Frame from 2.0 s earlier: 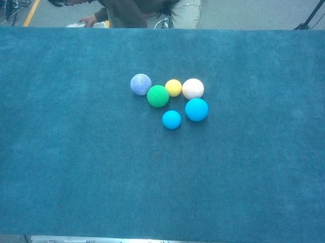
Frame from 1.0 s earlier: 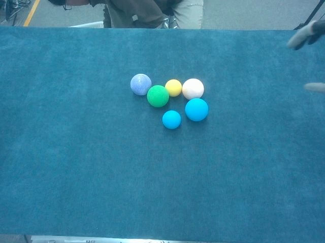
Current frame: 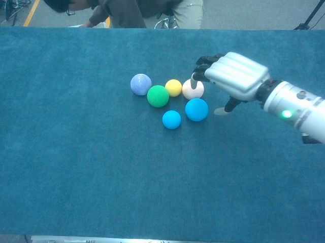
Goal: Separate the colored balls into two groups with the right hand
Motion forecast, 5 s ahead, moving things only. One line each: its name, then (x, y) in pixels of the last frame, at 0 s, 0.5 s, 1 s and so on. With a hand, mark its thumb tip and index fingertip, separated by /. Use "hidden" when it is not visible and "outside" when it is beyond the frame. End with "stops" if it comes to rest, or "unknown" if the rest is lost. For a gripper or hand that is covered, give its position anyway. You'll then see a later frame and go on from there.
large blue ball: (197, 110) (197, 110) (197, 110) (198, 111) (216, 103) (239, 99) (233, 96) (226, 91) hidden (234, 98) (234, 98)
five-fingered robot hand: (215, 112)/(194, 88) (208, 114)/(188, 92) (206, 116)/(189, 97) (207, 119)/(191, 101) (225, 112)/(209, 92) (248, 108)/(234, 89) (238, 105)/(221, 83) (222, 103)/(199, 76) (203, 113)/(173, 96) (192, 121)/(162, 108) (186, 124)/(157, 113)

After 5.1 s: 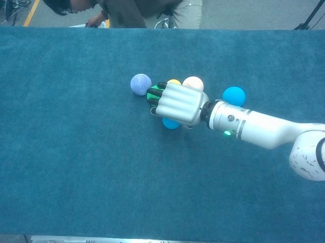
small blue ball: (172, 119) (174, 121) (153, 116) (134, 117) (128, 120) (125, 121) (130, 122) (133, 123) stops
pale pink ball: (193, 87) (193, 87) (193, 87) (193, 87) (193, 87) (193, 87) (193, 87) (193, 87) (193, 88) (197, 89) (212, 83)
five-fingered robot hand: (185, 125)/(155, 114) (183, 126)/(160, 114) (163, 120)/(144, 109) (144, 121)/(122, 110) (145, 117)/(116, 101) (162, 104)/(129, 83) (205, 88)/(184, 65) (210, 94)/(192, 72) (206, 97)/(190, 76) (207, 94)/(195, 77) (222, 88)/(210, 71)

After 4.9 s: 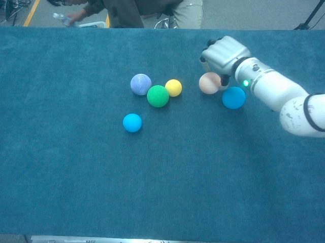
pale pink ball: (210, 83) (222, 82) (208, 79) (197, 78) hidden (197, 78) (197, 78) (197, 78) hidden (197, 78) (197, 78)
five-fingered robot hand: (220, 88)/(208, 71) (232, 87)/(220, 70) (222, 86)/(208, 66) (195, 87)/(176, 66) (175, 99)/(156, 80) (169, 103)/(150, 86) (167, 104)/(150, 89) (169, 103)/(155, 89) (176, 102)/(161, 87) (175, 104)/(156, 86) (177, 107)/(158, 88)

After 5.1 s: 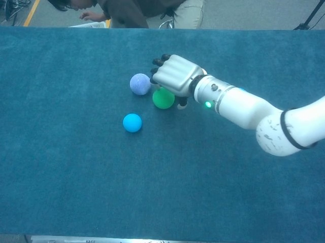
green ball: (164, 98) (175, 100) (176, 100) (175, 101) (181, 102) (198, 103) (213, 109) (218, 108) (217, 105) stops
five-fingered robot hand: (178, 107)/(158, 89) (200, 101)/(179, 78) (191, 104)/(168, 84) (184, 107)/(162, 90) (189, 110)/(169, 94) (207, 111)/(189, 95) (223, 118)/(204, 101) (231, 117)/(209, 99) (222, 105)/(199, 84) (204, 96)/(185, 74) (189, 93)/(174, 74)

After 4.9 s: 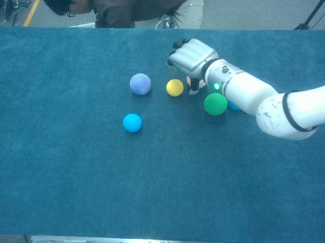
yellow ball: (175, 88) (175, 88) (175, 89) (173, 92) (163, 97) (156, 108) (150, 107) stops
five-fingered robot hand: (190, 93)/(174, 73) (186, 95)/(173, 77) (183, 96)/(171, 80) (180, 98)/(169, 83) (171, 104)/(159, 88) (164, 113)/(148, 97) (157, 110)/(131, 87) (154, 99)/(129, 71) (153, 91)/(131, 64) (149, 93)/(129, 70) (150, 93)/(133, 73)

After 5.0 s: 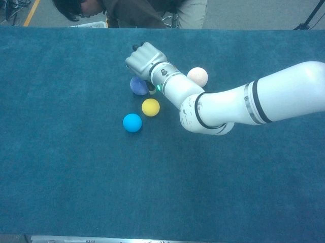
lavender ball: (141, 85) (145, 87) (165, 81) (196, 68) (200, 78) (193, 89) (187, 95) (185, 98) (186, 98) (186, 98) hidden
five-fingered robot hand: (150, 93)/(133, 73) (153, 94)/(138, 75) (174, 89)/(161, 70) (205, 77)/(193, 56) (210, 86)/(196, 66) (204, 94)/(189, 74) (201, 94)/(185, 73) (194, 100)/(175, 78) (181, 118)/(157, 98) (182, 123)/(159, 105) (178, 126)/(157, 109)

